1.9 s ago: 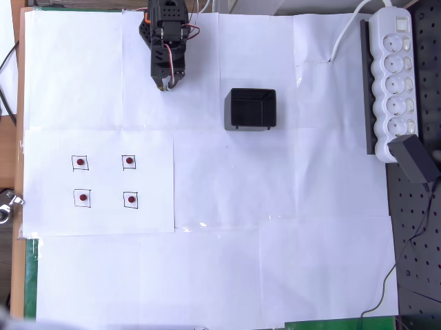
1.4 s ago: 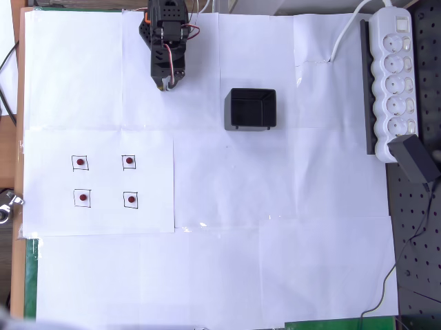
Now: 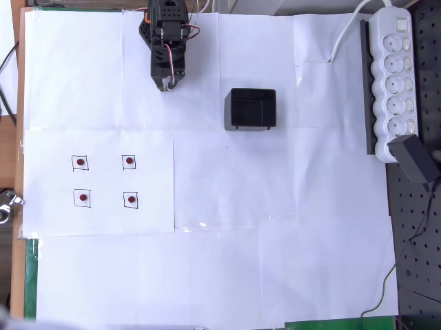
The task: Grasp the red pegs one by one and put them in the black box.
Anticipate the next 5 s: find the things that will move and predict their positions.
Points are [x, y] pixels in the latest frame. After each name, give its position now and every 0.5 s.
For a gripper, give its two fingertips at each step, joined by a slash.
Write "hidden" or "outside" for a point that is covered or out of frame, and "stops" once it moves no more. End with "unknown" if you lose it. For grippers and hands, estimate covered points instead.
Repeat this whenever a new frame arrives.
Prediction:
red peg: [129, 161] [129, 161] [129, 161] [129, 161] [129, 161] [129, 161] [129, 161] [129, 161] [129, 156] [141, 142] [224, 102]
black robot gripper: [162, 91]/[167, 90] [144, 112]/[156, 113] [133, 129]/[150, 134] [131, 142]/[148, 147] [126, 154]/[143, 159] [123, 159]/[141, 165] [123, 159]/[138, 163] [123, 159]/[135, 162] [125, 154]/[134, 156] [138, 141]/[146, 143] [221, 101]/[228, 102]

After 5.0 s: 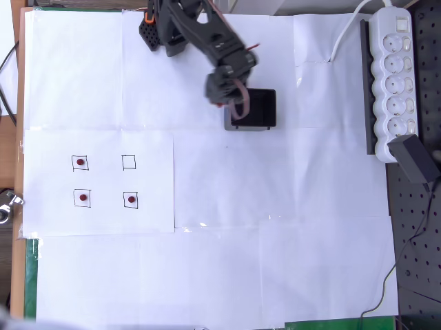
red peg: [220, 104] [239, 111] [239, 117] [237, 120] stops
red peg: [131, 199] [131, 199] [131, 199] [131, 199] [131, 199] [131, 199] [131, 199] [131, 199] [132, 200] [133, 200] [155, 182]
black robot gripper: [217, 102]/[224, 103] [236, 110]/[244, 111] [205, 125]/[216, 127] [161, 139]/[177, 143] [122, 156]/[141, 161] [122, 180]/[141, 185] [121, 192]/[141, 197] [123, 197]/[142, 202] [127, 201]/[146, 204] [128, 202]/[142, 204] [151, 182]/[160, 183]

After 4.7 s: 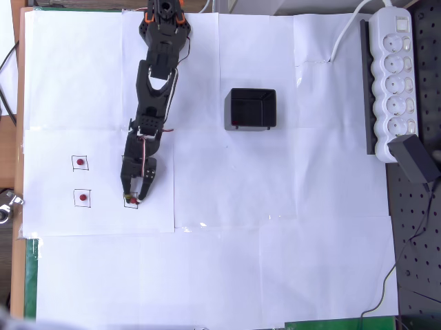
red peg: [133, 201] [175, 165] [237, 121] [245, 114] [239, 116] [235, 118] stops
black robot gripper: [128, 202]/[137, 203] [171, 164]/[179, 165] [233, 121]/[241, 120] [208, 115]/[222, 116] [161, 120]/[184, 122] [120, 125]/[149, 129] [105, 135]/[131, 143] [89, 144]/[113, 156] [76, 154]/[99, 168] [75, 158]/[98, 172] [74, 160]/[97, 174]

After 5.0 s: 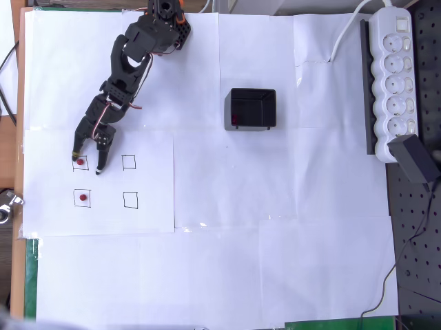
red peg: [80, 162] [80, 162] [79, 162] [166, 129] [240, 111] [239, 112] stops
black robot gripper: [74, 160]/[97, 174] [74, 161]/[90, 170] [74, 161]/[83, 164] [162, 127]/[170, 129] [236, 110]/[244, 110] [193, 122]/[207, 123] [150, 134]/[169, 137] [112, 147]/[134, 152] [91, 168]/[111, 176] [80, 182]/[98, 192] [79, 188]/[97, 198]

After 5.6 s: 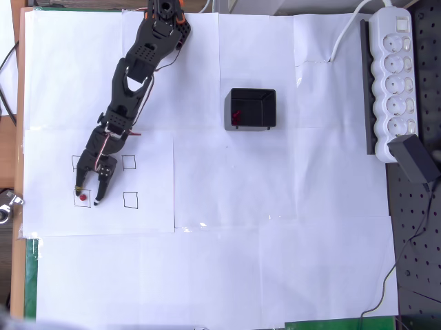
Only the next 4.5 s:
red peg: [83, 197] [82, 197] [80, 197] [110, 177] [202, 128] [240, 111] [239, 115] stops
black robot gripper: [78, 195]/[96, 204] [76, 196]/[90, 203] [76, 196]/[85, 200] [107, 175]/[114, 178] [199, 126]/[206, 127] [236, 109]/[244, 110] [247, 110]/[268, 105] [211, 112]/[231, 108] [163, 103]/[170, 102] [161, 94]/[167, 93]

